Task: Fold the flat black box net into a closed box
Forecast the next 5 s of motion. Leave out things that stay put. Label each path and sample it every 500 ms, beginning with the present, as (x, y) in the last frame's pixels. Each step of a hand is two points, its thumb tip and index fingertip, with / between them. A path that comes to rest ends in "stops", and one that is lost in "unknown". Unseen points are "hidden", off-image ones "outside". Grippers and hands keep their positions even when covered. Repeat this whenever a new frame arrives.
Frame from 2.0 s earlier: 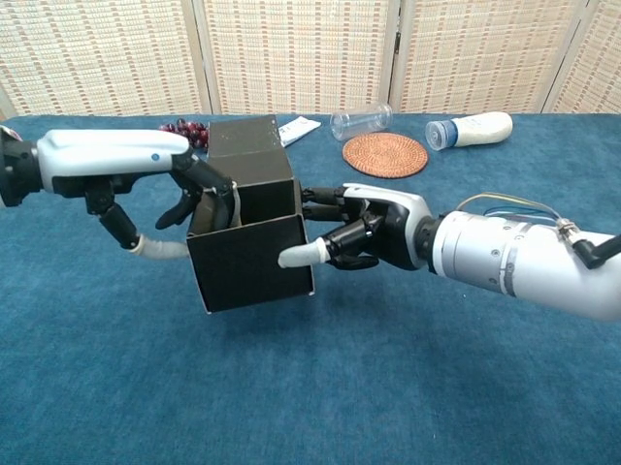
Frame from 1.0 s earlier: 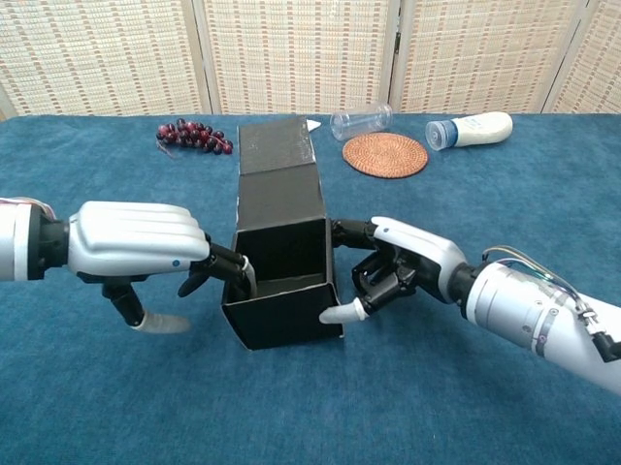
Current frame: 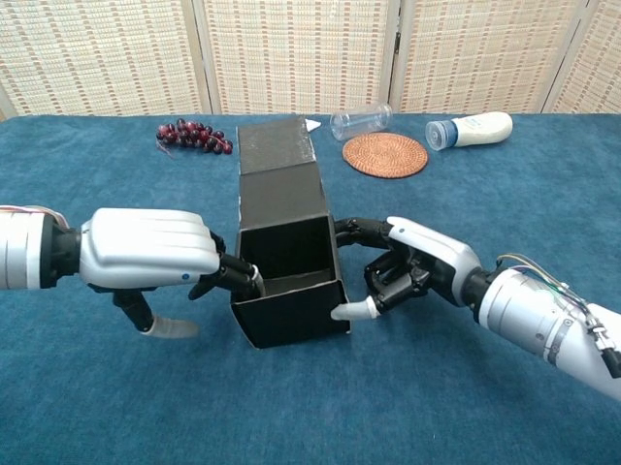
black cardboard box: (287, 237) (288, 238) (289, 226) (286, 219) (289, 221) (312, 232) (298, 231) (282, 221) (289, 224) stops
left robot hand: (198, 330)/(262, 295) (148, 275)/(232, 225) (121, 276)/(204, 176) (168, 306)/(225, 213) (207, 315)/(249, 220) (230, 327)/(264, 232) (215, 332)/(256, 235) (208, 331)/(244, 235) (226, 337)/(251, 243) (237, 335)/(256, 245) (237, 331)/(254, 242)
right robot hand: (331, 314)/(330, 231) (332, 261)/(335, 218) (329, 251)/(333, 201) (351, 223)/(347, 155) (352, 198)/(355, 131) (359, 202)/(379, 134) (334, 224)/(353, 156) (303, 215)/(325, 147) (313, 211)/(332, 144) (319, 212)/(338, 146) (327, 212)/(337, 144)

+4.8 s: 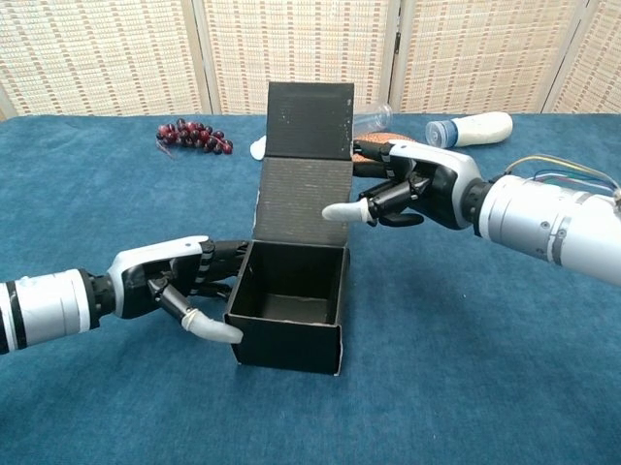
black cardboard box: (299, 232) (280, 216) (251, 188) (240, 180) (244, 172) (238, 231) (231, 254) (237, 273) (242, 282) (243, 285) (244, 279)
left robot hand: (242, 337)/(259, 247) (228, 319)/(244, 233) (199, 275)/(214, 194) (187, 262)/(204, 180) (194, 282)/(214, 198) (197, 290)/(216, 208) (201, 294)/(217, 211) (198, 294)/(218, 214) (200, 294)/(219, 217) stops
right robot hand: (323, 213)/(342, 146) (334, 210)/(328, 139) (352, 190)/(343, 138) (334, 149)/(319, 121) (285, 95)/(262, 80) (299, 141)/(268, 87) (276, 183)/(246, 115) (246, 216)/(225, 139) (244, 253)/(209, 165) (242, 282)/(191, 192) (255, 295)/(208, 209)

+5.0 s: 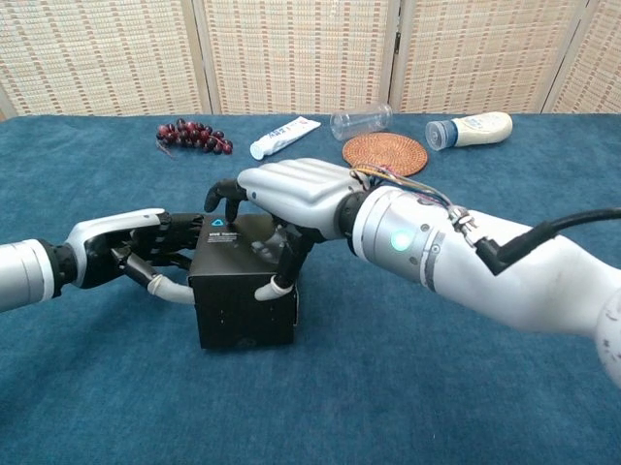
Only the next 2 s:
black cardboard box: (244, 279) (250, 269) (255, 264) (257, 262) (264, 253)
left robot hand: (202, 297)/(215, 219) (188, 296)/(213, 214) (162, 288)/(202, 209) (80, 235)/(113, 149) (2, 215)/(28, 114)
right robot hand: (255, 295)/(208, 209) (269, 285)/(228, 219) (279, 278)/(244, 224) (283, 276)/(248, 223) (319, 211)/(286, 147)

